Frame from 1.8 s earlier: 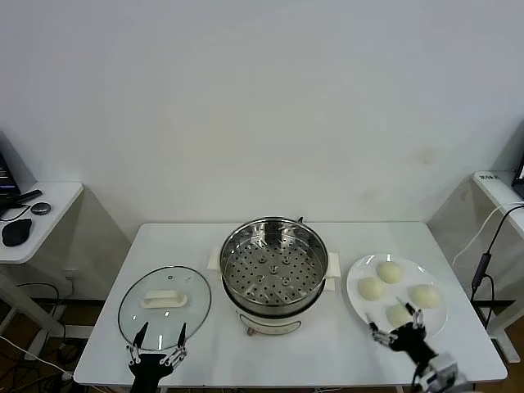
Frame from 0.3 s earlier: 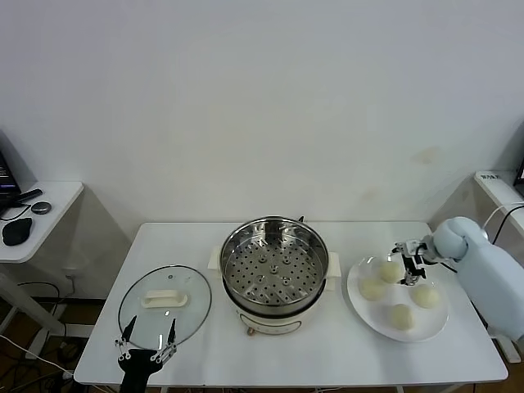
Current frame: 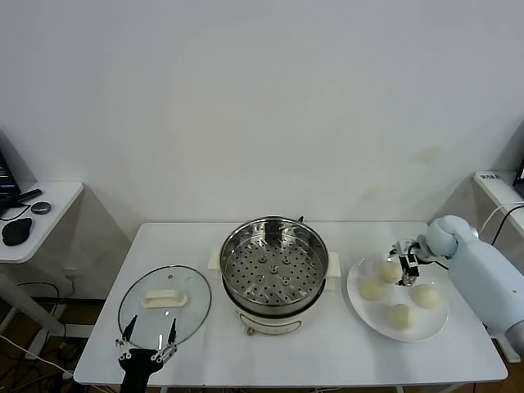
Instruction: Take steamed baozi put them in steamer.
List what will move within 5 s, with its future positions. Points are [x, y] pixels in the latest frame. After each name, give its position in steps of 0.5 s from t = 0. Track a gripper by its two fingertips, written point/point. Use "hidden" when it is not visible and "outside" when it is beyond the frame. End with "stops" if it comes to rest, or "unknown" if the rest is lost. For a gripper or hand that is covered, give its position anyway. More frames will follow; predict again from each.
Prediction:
white baozi: [390, 272] [390, 272] [391, 271] [379, 230] [306, 222] [285, 231] [267, 239] stops
robot's left gripper: [136, 316]/[174, 319] [134, 317]/[172, 320] [134, 316]/[172, 319] [133, 311]/[171, 315] [130, 306]/[168, 310] [122, 308]/[161, 311] [119, 310]/[159, 312] [119, 309]/[159, 312] [123, 305]/[163, 308] [122, 308]/[162, 311] [120, 309]/[160, 313]
robot's right gripper: [388, 257]/[394, 283] [387, 263]/[392, 283] [390, 261]/[394, 276] [366, 216]/[370, 230] [292, 223]/[302, 235] [268, 237]/[281, 243] [257, 238]/[278, 244] [275, 225]/[304, 238] [357, 239]/[374, 268] [387, 271]/[397, 300] [382, 274]/[391, 302]

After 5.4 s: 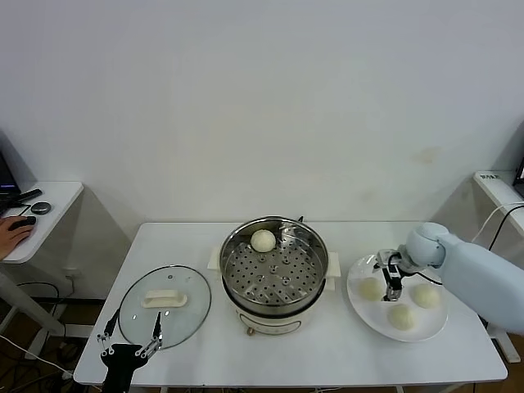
white baozi: [371, 288] [371, 275] [372, 262] [345, 258] [299, 260] [254, 262] [243, 264] stops
robot's left gripper: [118, 310]/[158, 313] [119, 309]/[158, 312] [119, 308]/[159, 312] [118, 304]/[157, 307] [120, 298]/[160, 300] [117, 295]/[158, 297] [117, 296]/[158, 298] [122, 294]/[162, 297] [126, 294]/[166, 297] [123, 296]/[163, 300] [116, 298]/[157, 301]
robot's right gripper: [371, 273]/[379, 300] [367, 278]/[372, 297] [372, 264]/[376, 281] [330, 218]/[334, 238] [264, 234]/[266, 254] [247, 253]/[249, 273] [242, 254]/[243, 278] [271, 235]/[276, 265] [362, 249]/[373, 280] [407, 283]/[420, 315] [403, 298]/[415, 328]

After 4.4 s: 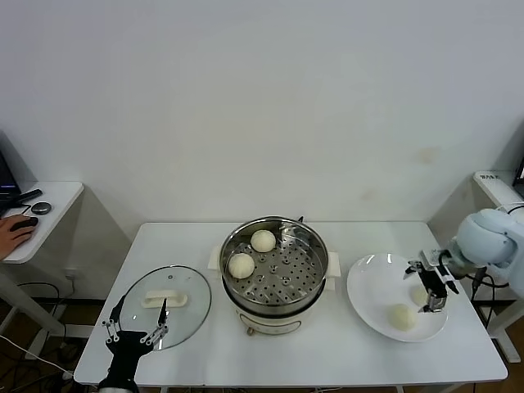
white baozi: [401, 316] [401, 316] [402, 315] [404, 312] [375, 281] [326, 233] [284, 266] [274, 281] [272, 285] stops
robot's left gripper: [124, 296]/[164, 300] [117, 298]/[157, 300] [115, 298]/[156, 301] [114, 298]/[155, 301] [113, 291]/[154, 294] [111, 289]/[153, 292] [103, 292]/[146, 294] [100, 294]/[143, 295] [100, 295]/[143, 296] [104, 290]/[146, 292] [115, 289]/[156, 292]
robot's right gripper: [404, 279]/[417, 311] [403, 294]/[416, 325] [399, 304]/[410, 332] [401, 309]/[408, 328] [395, 271]/[400, 284] [323, 226]/[331, 239] [270, 267]/[285, 274] [266, 282]/[283, 286] [255, 281]/[286, 286] [286, 246]/[316, 265] [382, 244]/[399, 275]

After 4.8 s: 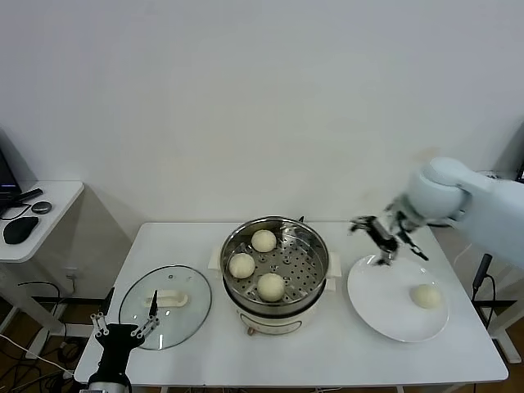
white baozi: [425, 296] [425, 296] [425, 296] [425, 296] [425, 296] [425, 288] [385, 240] [309, 236] [296, 255] stops
robot's right gripper: [347, 236]/[369, 264] [413, 259]/[425, 290] [431, 276]/[439, 305] [430, 280]/[436, 308] [427, 286]/[431, 308] [426, 285]/[428, 296] [392, 239]/[392, 251] [316, 229]/[317, 242] [301, 248]/[301, 260] [298, 247]/[298, 264] [294, 235]/[294, 266]

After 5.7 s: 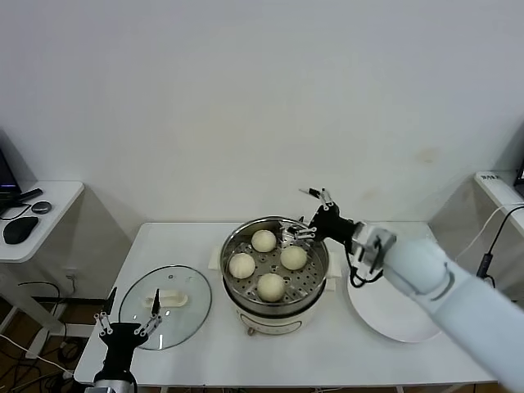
glass lid with cream handle: [165, 308] [165, 308] [165, 308] [165, 308] [165, 308] [161, 306] [144, 293] [147, 273] [194, 262] [241, 251] [263, 250]
robot's left gripper: [114, 288]/[156, 289] [115, 293]/[155, 295] [119, 289]/[144, 305] [149, 283]/[155, 303] [159, 272]/[162, 291] [163, 274]/[164, 286] [152, 273]/[152, 275] [123, 234]/[124, 236] [179, 209]/[180, 212] [238, 213]/[238, 216] [262, 215]/[262, 218]
robot's right gripper: [300, 190]/[282, 223] [375, 220]/[341, 238] [451, 289]/[411, 291] [465, 304]/[423, 300] [465, 308]/[423, 304] [462, 308]/[420, 304] [456, 304]/[414, 301] [439, 301]/[399, 302] [415, 305]/[378, 308] [402, 308]/[367, 312] [401, 310]/[366, 314]

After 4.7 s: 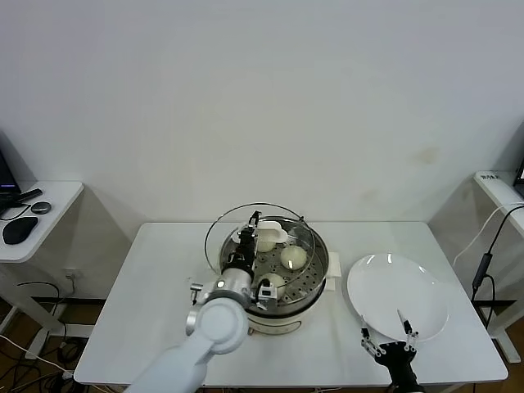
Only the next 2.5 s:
glass lid with cream handle: [260, 246] [265, 252] [271, 257] [274, 260] stops
robot's left gripper: [252, 213]/[252, 216] [266, 216]/[266, 218] [272, 226]/[272, 229] [272, 228]/[273, 231] [267, 225]/[270, 238] [239, 243]/[270, 267]

